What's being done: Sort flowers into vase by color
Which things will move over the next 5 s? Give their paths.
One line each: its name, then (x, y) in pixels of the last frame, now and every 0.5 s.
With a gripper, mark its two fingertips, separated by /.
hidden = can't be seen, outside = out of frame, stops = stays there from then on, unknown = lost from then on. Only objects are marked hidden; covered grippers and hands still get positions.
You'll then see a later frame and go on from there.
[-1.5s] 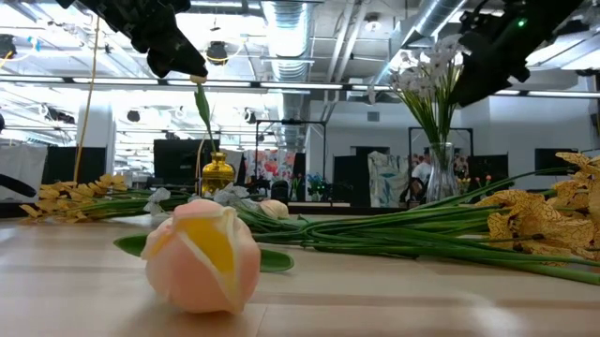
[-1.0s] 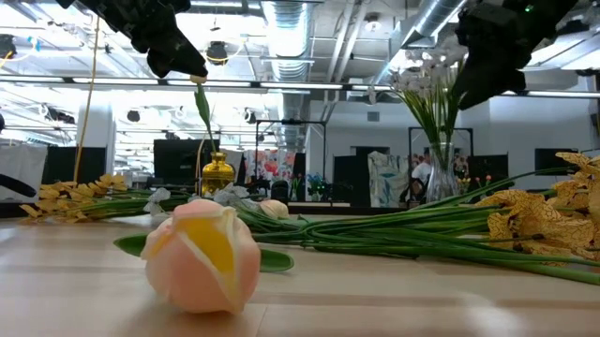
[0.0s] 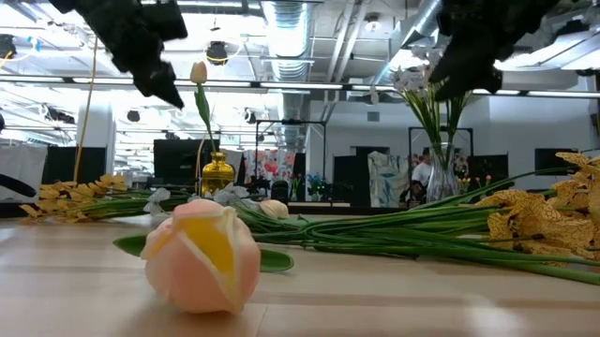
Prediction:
small yellow flower bunch: (107, 200) (106, 201) (104, 202) (103, 202) (131, 180) (159, 158) (180, 146) (186, 147) (187, 147) stops
robot's left gripper: (180, 107)/(175, 99) (172, 160)/(163, 156) (162, 195)/(150, 195) (151, 217)/(138, 218) (140, 207)/(139, 207) (200, 161)/(199, 160) (219, 146)/(218, 146) (235, 141)/(234, 140) stops
robot's right gripper: (429, 83)/(434, 101) (404, 105)/(411, 122) (388, 138)/(397, 151) (389, 143)/(397, 154) (373, 128)/(382, 142) (349, 101)/(355, 114) (322, 49)/(326, 57) (300, 58)/(305, 62) (250, 106)/(256, 96) (260, 129)/(261, 115) (260, 120)/(260, 118)

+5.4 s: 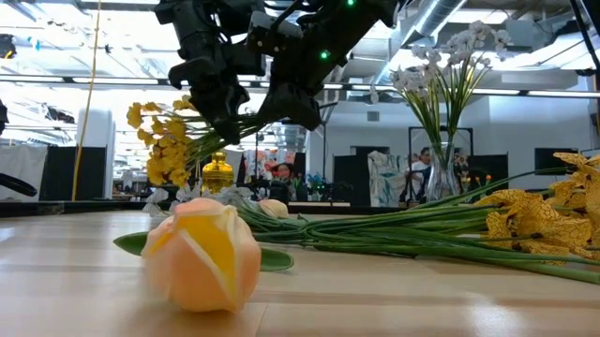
small yellow flower bunch: (190, 139) (204, 141) (210, 96) (216, 50) (223, 13) (236, 11) stops
robot's left gripper: (235, 142)/(230, 141) (224, 105)/(215, 103) (191, 47)/(185, 39) (165, 58)/(163, 47) (200, 37)/(200, 25) (224, 15)/(223, 1) outside (230, 14)/outside (229, 8)/outside stops
robot's right gripper: (260, 120)/(260, 118) (271, 127)/(272, 125) (288, 106)/(290, 105) (264, 66)/(266, 66) (250, 24)/(252, 26) (242, 8)/(244, 10) (242, 9)/(244, 11) (241, 10)/(243, 12) (241, 10)/(243, 12) (236, 8)/(238, 10) (235, 9)/(237, 11)

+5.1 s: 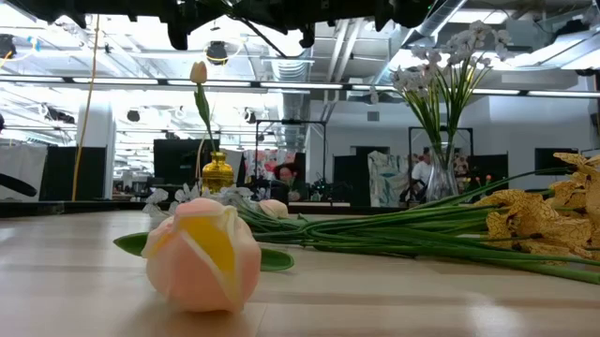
robot's left gripper: (230, 8)/outside (229, 2)/outside outside outside outside outside outside outside outside outside outside
robot's right gripper: (235, 9)/(237, 11) (236, 10)/(238, 12) (232, 8)/(241, 18) (229, 12)/(243, 28) (230, 18)/(244, 33) (230, 18)/(244, 33) (231, 24)/(246, 38) stops

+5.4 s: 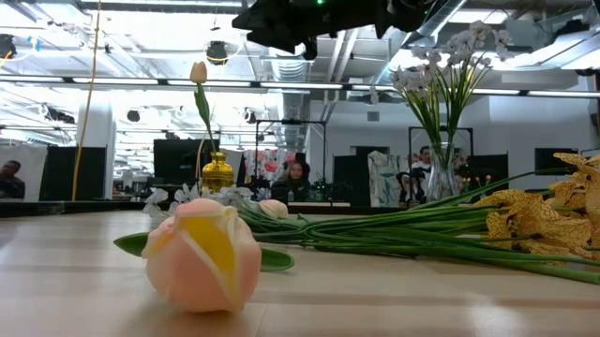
robot's right gripper: (233, 24)/(247, 37) (233, 11)/(247, 27) (234, 11)/(248, 27) (234, 11)/(248, 27) (233, 12)/(247, 27) (233, 12)/(247, 27) (232, 10)/(247, 26) (232, 10)/(247, 26) (232, 8)/(246, 24) outside outside

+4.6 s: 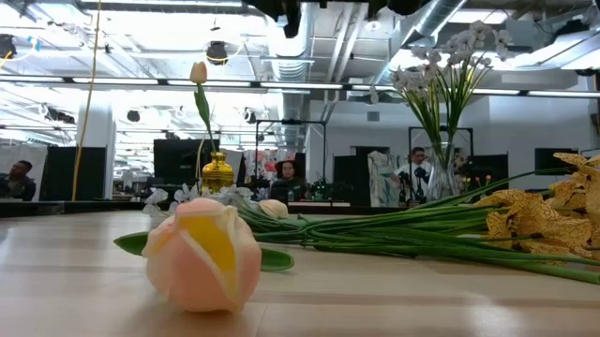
robot's right gripper: outside outside outside/(180, 18) outside/(186, 24) outside/(186, 24) outside/(186, 24) outside/(185, 23) outside/(183, 20) stops

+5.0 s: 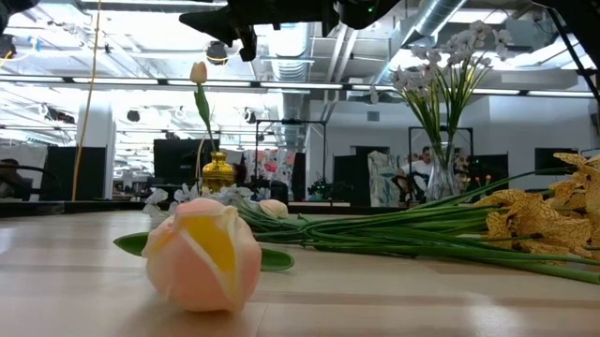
robot's right gripper: outside/(180, 17) outside/(180, 17) outside/(180, 17) outside/(180, 17) outside/(180, 17) outside/(180, 17) outside/(180, 17) (205, 8)/(218, 32) (255, 74)/(269, 93) (264, 64)/(279, 88) (270, 60)/(290, 86)

